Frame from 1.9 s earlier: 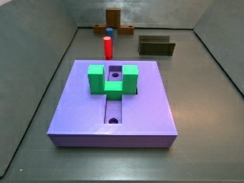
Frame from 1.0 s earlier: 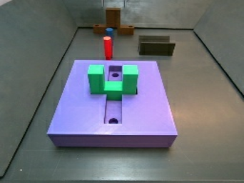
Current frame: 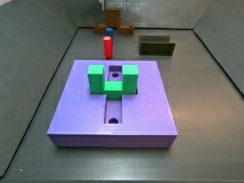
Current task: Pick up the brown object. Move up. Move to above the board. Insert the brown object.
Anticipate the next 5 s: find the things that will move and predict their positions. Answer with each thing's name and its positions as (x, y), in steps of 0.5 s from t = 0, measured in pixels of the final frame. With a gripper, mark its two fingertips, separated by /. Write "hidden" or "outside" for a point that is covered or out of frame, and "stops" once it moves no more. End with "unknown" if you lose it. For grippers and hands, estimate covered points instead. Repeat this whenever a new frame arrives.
gripper: (123, 11)/(104, 9) (122, 17)/(103, 15) (116, 16)/(108, 16) (116, 16)/(108, 15) (118, 15)/(109, 15) (117, 12)/(108, 11) outside outside outside outside outside

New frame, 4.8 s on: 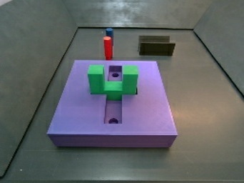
brown T-shaped block: hidden hidden (124, 7) (122, 23) (122, 35) (120, 43) (118, 50) (120, 54) (117, 55) (117, 56) (113, 62)
gripper: outside outside outside (129, 3)/outside (124, 21)/(116, 14) (119, 27)/(119, 19) (118, 31)/(119, 23) (120, 40)/(120, 31) (116, 39)/(117, 30) (117, 40)/(118, 31) (113, 45)/(114, 35)

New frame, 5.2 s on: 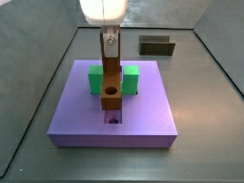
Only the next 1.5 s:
brown T-shaped block: (111, 65) (112, 72) (114, 78) (115, 84)
gripper: (111, 49)/(112, 40) (112, 57)/(112, 47) (116, 65)/(116, 55) (116, 71)/(116, 61)

